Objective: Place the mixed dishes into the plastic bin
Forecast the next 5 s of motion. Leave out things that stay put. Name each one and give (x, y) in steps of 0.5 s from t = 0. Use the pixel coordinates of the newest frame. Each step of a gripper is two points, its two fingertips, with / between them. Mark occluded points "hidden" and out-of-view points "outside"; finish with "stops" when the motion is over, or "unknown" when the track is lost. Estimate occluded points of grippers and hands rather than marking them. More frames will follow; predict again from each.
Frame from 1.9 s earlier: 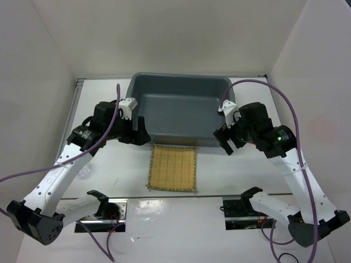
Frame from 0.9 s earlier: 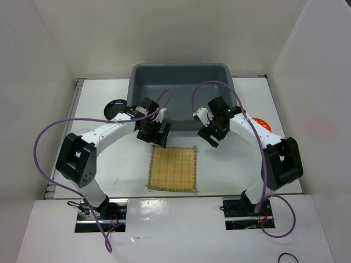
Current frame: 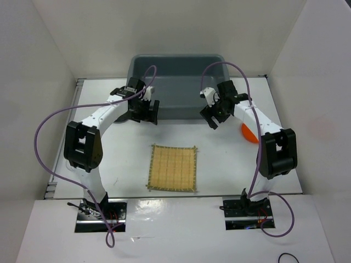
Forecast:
square bamboo mat: (173, 168) (173, 168) (173, 168) (173, 168) (176, 172) (185, 149) (190, 126) (194, 102) (199, 79) (194, 90) (192, 95)
robot's left gripper: (141, 122)/(157, 124) (143, 141)/(158, 140) (141, 168)/(155, 163) (143, 176)/(156, 168) (155, 174)/(169, 167) (154, 160)/(169, 155) (129, 166)/(139, 160) (127, 169)/(137, 161) (128, 170)/(138, 161) (128, 170)/(137, 161) (126, 171)/(134, 162)
robot's right gripper: (211, 126)/(222, 115) (199, 150)/(208, 145) (195, 157)/(204, 156) (189, 155)/(196, 156) (189, 162)/(189, 162) (199, 143)/(199, 142) (203, 60)/(204, 59) (206, 83)/(208, 83) (210, 78)/(213, 77) (206, 81)/(219, 74) (222, 69)/(238, 66)

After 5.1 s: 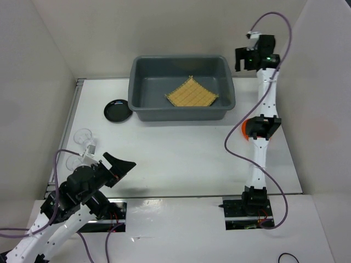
orange plate: (257, 131) (256, 133) (254, 137) (254, 138) (243, 144) (241, 139) (242, 85) (210, 71) (191, 93) (196, 91) (194, 93)
robot's left gripper: (126, 172)/(135, 163) (132, 163)/(148, 156) (134, 163)/(150, 156) (134, 164)/(148, 156) (132, 166)/(145, 157) (130, 168)/(143, 160) (129, 171)/(141, 162) (127, 172)/(139, 163) (124, 164)/(140, 153) (113, 123)/(134, 116) (77, 99)/(97, 90)
robot's right gripper: (235, 68)/(252, 66) (261, 116)/(275, 116) (262, 122)/(274, 121) (261, 135)/(271, 132) (255, 143)/(256, 143) (254, 139)/(254, 139) (261, 80)/(261, 80) (220, 67)/(220, 67) (200, 86)/(200, 86) (200, 90)/(212, 82) (214, 60)/(231, 50)

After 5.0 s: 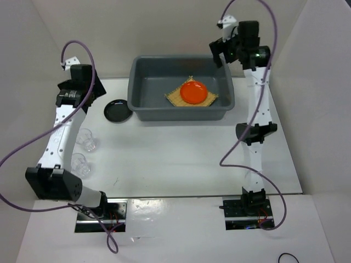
black plate: (118, 111) (118, 111) (118, 111) (122, 109) (124, 106) (102, 72) (172, 40) (190, 76) (193, 91) stops
robot's left gripper: (77, 99)/(97, 90) (91, 117)/(102, 105) (103, 118)/(112, 107) (110, 113)/(115, 104) (116, 112)/(116, 112) (90, 77)/(90, 77) (158, 46)/(158, 46) (179, 81)/(179, 81) (184, 95)/(185, 93) (168, 92)/(179, 82) (96, 96)/(113, 84)
robot's right gripper: (214, 60)/(231, 50) (224, 59)/(244, 48) (222, 66)/(242, 55) (225, 67)/(245, 56) (225, 66)/(245, 56) (225, 64)/(245, 54) (223, 60)/(245, 49) (227, 61)/(249, 49) (227, 63)/(250, 51) (226, 64)/(248, 53) (222, 66)/(244, 54)

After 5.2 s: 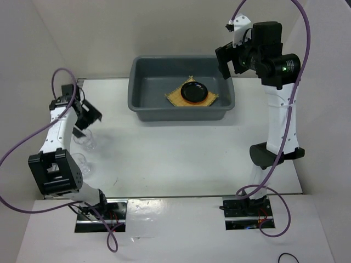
clear plastic cup: (85, 140) (85, 140) (85, 124) (95, 98) (154, 86) (148, 103) stops
clear plastic cup: (78, 165) (78, 165) (78, 165) (78, 165) (78, 165) (78, 165) (78, 165) (78, 165) (78, 165) (78, 159) (79, 114)
robot's left gripper: (86, 134)/(100, 121) (81, 139)/(95, 127) (92, 139)/(95, 137) (94, 83)/(94, 83) (163, 91)/(163, 91) (154, 104)/(158, 105) (128, 77)/(147, 77) (62, 148)/(77, 133) (74, 157)/(87, 141) (82, 162)/(93, 147) (72, 99)/(72, 98)
robot's right gripper: (220, 68)/(241, 56) (216, 70)/(236, 57) (216, 71)/(236, 59) (216, 71)/(236, 59) (217, 71)/(237, 59) (217, 75)/(236, 63) (216, 78)/(235, 66) (216, 78)/(235, 66) (213, 80)/(232, 68) (211, 86)/(229, 74) (217, 94)/(235, 81)

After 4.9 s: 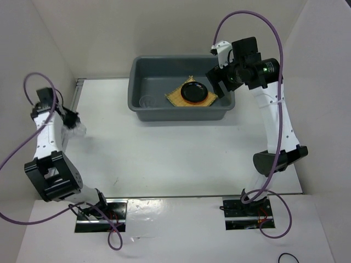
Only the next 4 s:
clear plastic cup: (73, 128) (101, 57) (148, 75) (149, 93) stops
robot's left gripper: (78, 124)/(79, 123) (105, 49)/(106, 49) (155, 74)/(156, 74) (153, 91)/(154, 91) (139, 79)/(155, 75) (89, 37)/(106, 21) (114, 63)/(133, 54) (167, 84)/(187, 84) (123, 117)/(144, 116)
robot's right gripper: (215, 92)/(233, 79) (225, 97)/(244, 84) (228, 96)/(247, 83) (236, 98)/(256, 86) (236, 94)/(257, 82) (253, 101)/(276, 93) (261, 132)/(285, 128) (257, 123)/(281, 118) (255, 115)/(278, 109)

